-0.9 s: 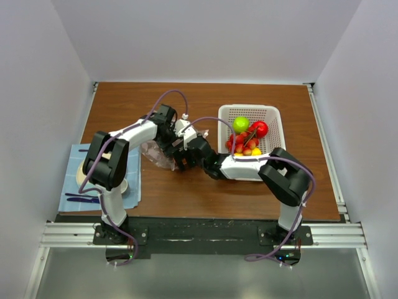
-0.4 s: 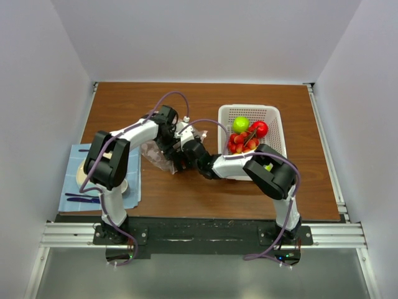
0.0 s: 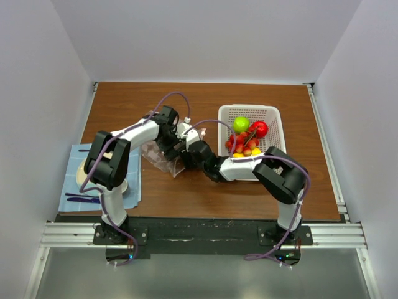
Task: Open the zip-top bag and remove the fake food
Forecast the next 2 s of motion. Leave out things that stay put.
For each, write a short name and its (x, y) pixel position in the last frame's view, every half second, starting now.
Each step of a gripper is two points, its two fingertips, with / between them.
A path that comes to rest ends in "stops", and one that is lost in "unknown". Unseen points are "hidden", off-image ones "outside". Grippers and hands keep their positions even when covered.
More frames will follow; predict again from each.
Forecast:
robot's left gripper: (164, 144)/(173, 160) (162, 144)/(172, 159) (161, 141)/(171, 156) (162, 135)/(173, 150) (167, 118)/(180, 133)
robot's right gripper: (183, 158)/(193, 152) (188, 159)/(198, 153) (202, 156)/(214, 150) (241, 139)/(257, 139) (241, 139)/(264, 140)

